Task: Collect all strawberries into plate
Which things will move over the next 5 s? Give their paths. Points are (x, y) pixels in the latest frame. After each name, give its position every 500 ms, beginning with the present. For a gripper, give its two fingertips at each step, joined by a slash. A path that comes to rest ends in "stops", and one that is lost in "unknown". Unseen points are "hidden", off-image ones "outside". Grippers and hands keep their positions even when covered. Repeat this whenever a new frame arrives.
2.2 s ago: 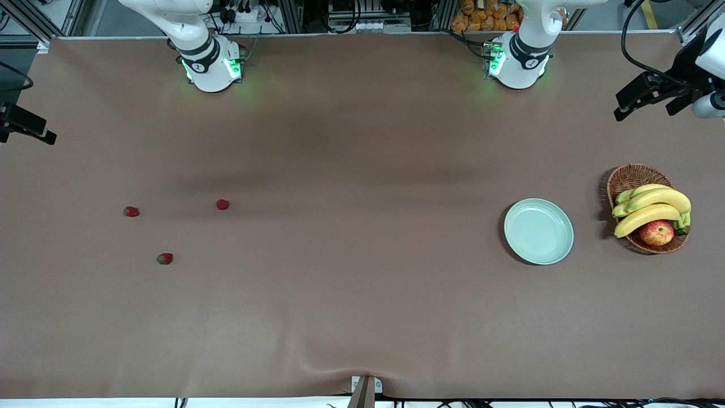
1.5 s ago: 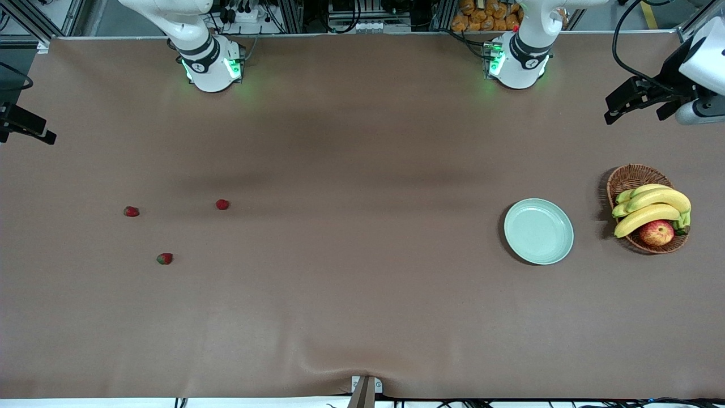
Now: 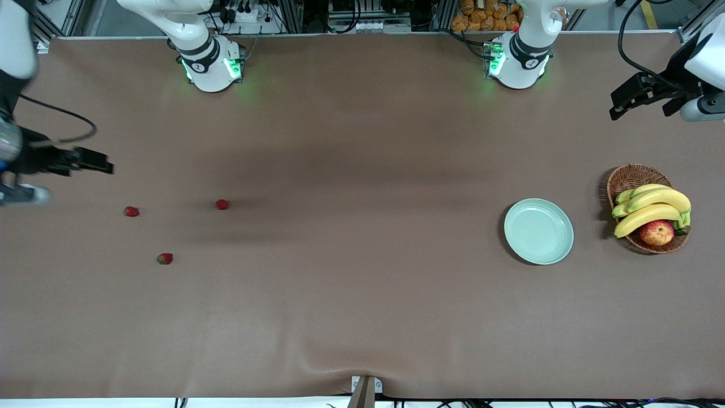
robot's left gripper: (613, 117)/(662, 113) (611, 118)/(659, 114) (613, 119)/(661, 114) (611, 120)/(659, 115) (610, 120)/(657, 116) (606, 121)/(654, 116) (603, 121)/(650, 117) (601, 121)/(648, 117) (600, 121)/(646, 117) (593, 121)/(640, 117) (561, 126)/(607, 123)
robot's right gripper: (73, 172)/(112, 170) (120, 197)/(155, 193) (157, 210)/(188, 206) (196, 203)/(225, 197) (201, 201)/(229, 197) (204, 202)/(232, 200) (206, 202)/(233, 201) (210, 202)/(232, 201) (217, 202)/(227, 202) (208, 204)/(218, 204) (223, 215)/(235, 212)

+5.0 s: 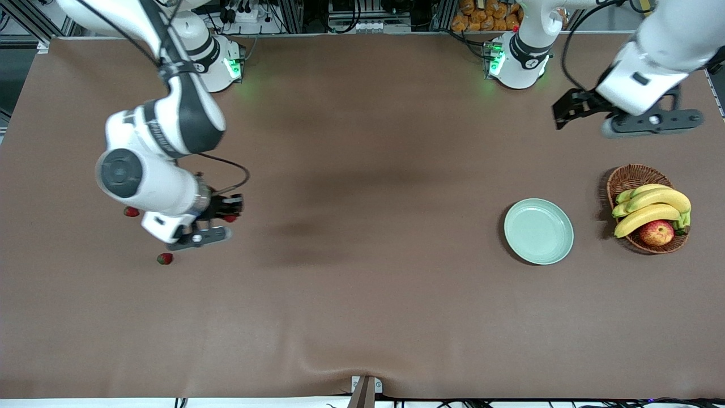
red strawberry: (230, 216) hidden hidden hidden hidden hidden (381, 216) stops
robot's left gripper: (558, 127)/(605, 123) (511, 134)/(555, 130) (489, 141)/(532, 135) (484, 149)/(526, 143) (482, 150)/(523, 143) (467, 150)/(507, 141) (429, 162)/(465, 149) (393, 172)/(425, 158) (363, 196)/(386, 176) (366, 209)/(386, 187) (370, 220)/(389, 199)
robot's right gripper: (226, 215)/(238, 212) (296, 225)/(307, 221) (358, 226)/(368, 221) (375, 217)/(385, 213) (367, 226)/(394, 214) (336, 238)/(367, 227) (241, 256)/(276, 247) (158, 262)/(194, 260) (143, 256)/(176, 256) stops

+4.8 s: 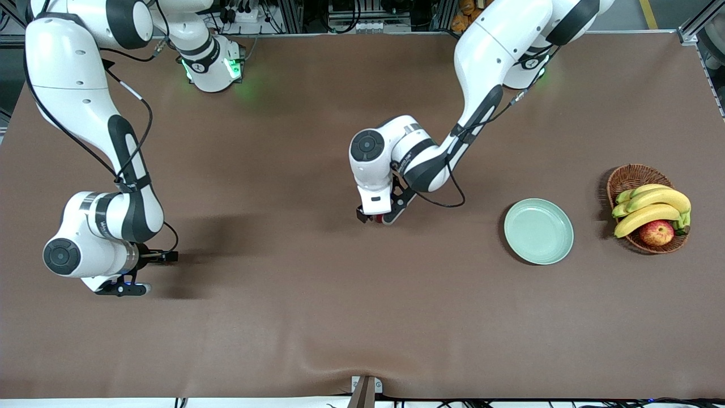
red strawberry with green top: (165, 258) (165, 258) (165, 258) (165, 258) (167, 259) (180, 262) (210, 255) hidden hidden hidden hidden
robot's left gripper: (369, 218)/(388, 196) (369, 221)/(388, 200) (372, 225)/(387, 208) (376, 225)/(387, 213) (377, 225)/(384, 218) (391, 223)/(398, 215) (443, 200)/(453, 193) (494, 196)/(505, 191) (523, 198)/(534, 195) stops
robot's right gripper: (143, 256)/(173, 256) (144, 259)/(174, 259) (150, 256)/(177, 257) (156, 256)/(176, 256) (164, 257)/(174, 257) (177, 261)/(187, 259) (220, 252)/(231, 248) (304, 230)/(314, 226) (357, 205)/(367, 203) (367, 190)/(377, 190) (372, 184)/(384, 184)

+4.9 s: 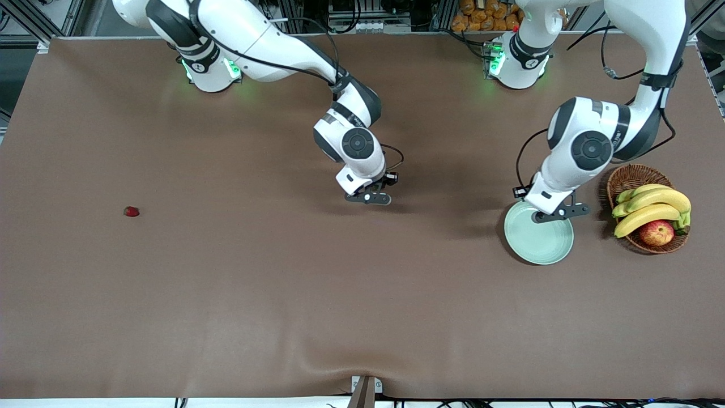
robot's left gripper: (524, 199)/(535, 197) (527, 214)/(537, 213) (529, 222)/(551, 219) (484, 208)/(514, 198) (390, 188)/(415, 171) (368, 188)/(392, 171) (367, 195)/(387, 183) (370, 193)/(381, 186) (371, 194)/(380, 188) (388, 212)/(398, 206) (452, 216)/(462, 211)
robot's right gripper: (372, 184)/(383, 184) (362, 191)/(390, 194) (320, 203)/(352, 208) (234, 211)/(269, 215) (148, 214)/(183, 215) (103, 209)/(134, 210) (98, 205)/(128, 207) (103, 209)/(131, 206) (102, 214)/(129, 202) (106, 221)/(130, 203) (114, 222)/(137, 203)

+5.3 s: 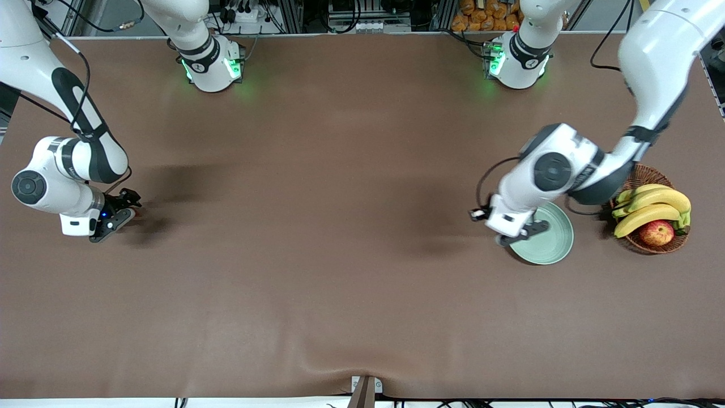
red strawberry: (131, 212) (131, 212) hidden (144, 234) (204, 240) hidden hidden hidden hidden (376, 241) (376, 241)
robot's left gripper: (480, 219)/(491, 215) (515, 223)/(526, 220) (535, 227)/(546, 226) (547, 235)/(558, 235) (544, 235)/(554, 235) (539, 233)/(565, 232) (514, 213)/(546, 208) (470, 203)/(501, 193) (441, 204)/(470, 191) (413, 212)/(439, 196) (388, 223)/(414, 208)
robot's right gripper: (115, 222)/(137, 204) (124, 217)/(132, 210) (117, 225)/(126, 218) (124, 241)/(134, 234) (196, 246)/(206, 239) (276, 244)/(286, 238) (333, 237)/(343, 232) (360, 243)/(370, 239) (366, 244)/(383, 239) (332, 262)/(363, 255) (281, 269)/(315, 262)

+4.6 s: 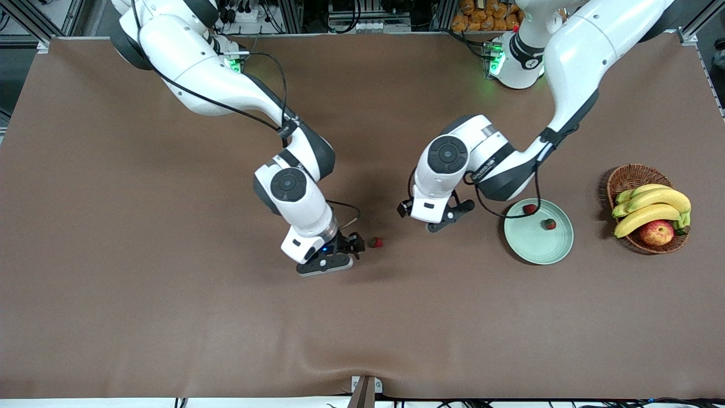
robot's left gripper: (409, 212)/(436, 196) (385, 225)/(411, 210) (372, 244)/(394, 231) (367, 248)/(387, 233) (368, 247)/(384, 235) (372, 246)/(379, 240) (388, 244)/(396, 238) (437, 219)/(447, 213) (482, 205)/(494, 202) (511, 201)/(522, 199) (538, 214)/(550, 214)
robot's right gripper: (326, 263)/(358, 257) (272, 269)/(307, 262) (195, 253)/(235, 245) (117, 215)/(158, 210) (48, 169)/(93, 167) (20, 139)/(65, 140) (20, 133)/(63, 136) (10, 141)/(55, 143) (3, 143)/(49, 145) (2, 147)/(48, 149) (11, 150)/(57, 151)

